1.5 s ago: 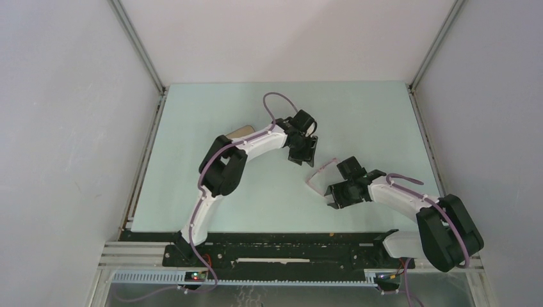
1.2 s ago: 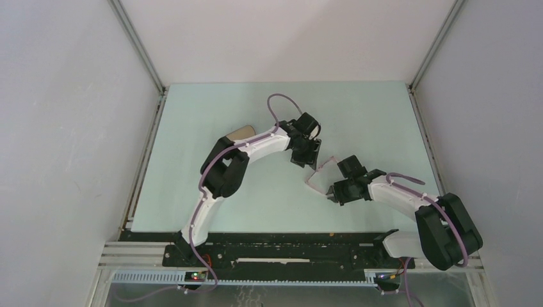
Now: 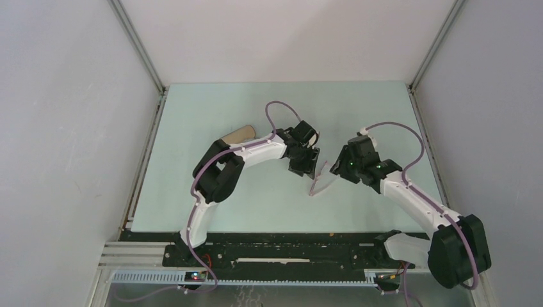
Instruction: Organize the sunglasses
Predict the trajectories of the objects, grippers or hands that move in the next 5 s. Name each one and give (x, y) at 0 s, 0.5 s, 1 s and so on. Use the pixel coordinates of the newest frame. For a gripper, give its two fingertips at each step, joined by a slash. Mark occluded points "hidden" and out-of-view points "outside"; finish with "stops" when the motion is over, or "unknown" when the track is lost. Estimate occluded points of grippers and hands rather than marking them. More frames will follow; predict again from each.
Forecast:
pink sunglasses with purple lenses: (320, 179) (321, 179) (321, 178) (318, 197) (316, 203) (315, 204) stops
robot's left gripper: (304, 176)/(314, 178) (303, 177)/(313, 179) (304, 179)/(314, 181) (309, 182)/(319, 185) (305, 183)/(315, 185) (285, 166)/(297, 168) (253, 163)/(265, 163) (236, 161)/(249, 159) (231, 156)/(243, 153) (216, 137)/(230, 135) (211, 131)/(224, 134)
robot's right gripper: (332, 170)/(342, 174) (357, 173)/(357, 173) (351, 176)/(351, 176) (329, 185)/(329, 185) (330, 183)/(337, 186) (322, 190)/(335, 196) (310, 199)/(329, 205) (311, 201)/(318, 202) (307, 201)/(323, 204) stops

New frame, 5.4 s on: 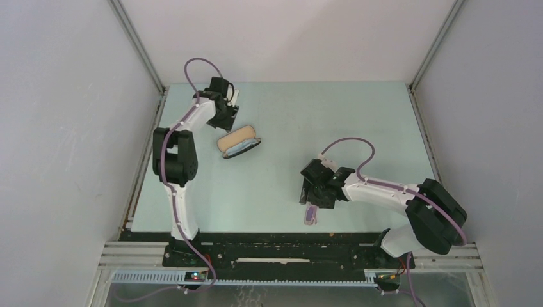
black glasses case with tan lining: (239, 142) (242, 145) (243, 147) (243, 147) (243, 146) (243, 146) (250, 151) (264, 166) (271, 175) (274, 182) (275, 184)
robot's left gripper: (216, 127)/(228, 131) (223, 131)/(233, 135) (226, 131)/(235, 134) (229, 127)/(239, 131) (229, 133)/(237, 138) (232, 138)/(234, 140) (237, 144)/(237, 144) (251, 165)/(251, 165) (258, 175)/(258, 175) (262, 182)/(262, 182) (259, 182)/(266, 183)

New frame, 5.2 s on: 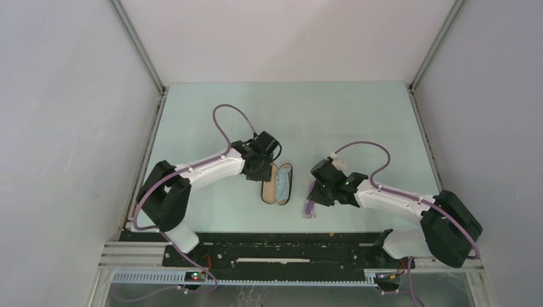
pink sunglasses with purple lenses: (312, 199) (302, 194) (292, 188) (284, 183) stops
robot's left gripper: (259, 179)/(267, 180) (249, 161)/(257, 160) (236, 173)/(244, 171) (239, 171)/(247, 170) (239, 173)/(247, 171) (245, 175)/(252, 173) (248, 181)/(256, 179) (249, 182)/(256, 181) (251, 172)/(258, 171) (257, 177)/(261, 176) (261, 179)/(262, 178)
robot's right gripper: (310, 198)/(315, 200) (304, 187)/(308, 189) (279, 181)/(283, 182) (283, 182)/(286, 182) (284, 183)/(287, 184) (284, 182)/(287, 182) (281, 181)/(290, 183) (284, 176)/(295, 178) (292, 175)/(298, 177) (287, 176)/(292, 178) (288, 177)/(291, 178)

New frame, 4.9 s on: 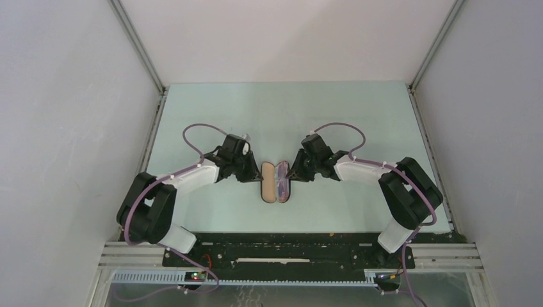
robot's left gripper: (261, 179)/(262, 178) (264, 177)/(264, 177) (269, 177)/(269, 177) (291, 178)/(291, 178) (288, 181)/(289, 181) (260, 165)/(263, 164) (259, 173)/(262, 172) (259, 173)/(261, 172) (253, 174)/(256, 173) stops
robot's right gripper: (287, 176)/(290, 178) (289, 178)/(291, 179) (293, 177)/(294, 178) (292, 185)/(292, 185) (290, 186)/(290, 186) (290, 186)/(290, 186) (287, 181)/(292, 183) (276, 182)/(293, 189) (264, 192)/(282, 197) (264, 198)/(283, 200) (269, 198)/(284, 199)

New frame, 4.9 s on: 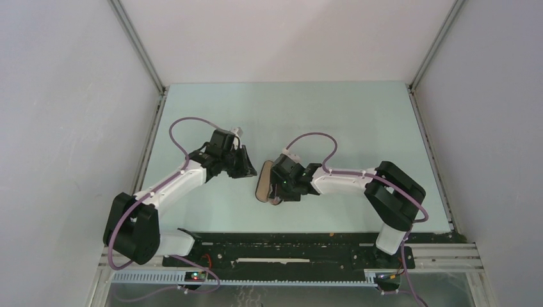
robot's left gripper: (253, 174)/(256, 173) (254, 174)/(256, 173) (254, 174)/(257, 173) (255, 174)/(257, 173) (255, 174)/(258, 173) (255, 174)/(258, 174) (255, 174)/(259, 173) (255, 176)/(259, 174) (255, 176)/(260, 175) (253, 174)/(258, 173) (245, 188)/(250, 186)
robot's right gripper: (269, 198)/(284, 199) (275, 195)/(287, 196) (276, 190)/(291, 191) (278, 197)/(295, 197) (279, 199)/(294, 199) (281, 196)/(296, 196) (284, 196)/(300, 195) (286, 198)/(303, 197) (287, 194)/(303, 194) (284, 190)/(301, 188) (284, 168)/(297, 169)

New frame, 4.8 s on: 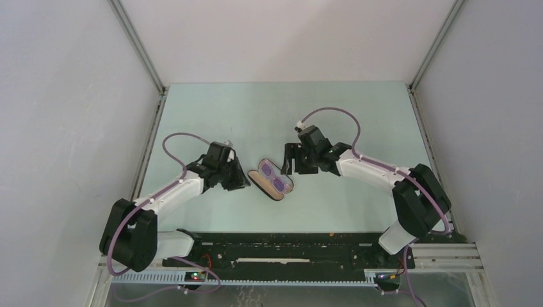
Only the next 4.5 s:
black glasses case with tan lining: (271, 180) (271, 180) (270, 179) (272, 176) (280, 174) (281, 178) (276, 180) (281, 183) stops
robot's left gripper: (245, 185)/(249, 183) (251, 186)/(255, 184) (256, 183)/(258, 182) (258, 181)/(259, 181) (274, 173)/(275, 173) (282, 178)/(283, 178) (283, 181)/(284, 181) (275, 184)/(279, 183) (263, 177)/(281, 179) (269, 175)/(288, 187)
robot's right gripper: (283, 172)/(298, 171) (280, 173)/(290, 174) (282, 174)/(285, 174) (283, 174)/(285, 175) (291, 177)/(292, 177) (286, 184)/(286, 184) (284, 186)/(285, 186) (289, 187)/(295, 188) (301, 179)/(312, 183) (319, 174)/(331, 180)

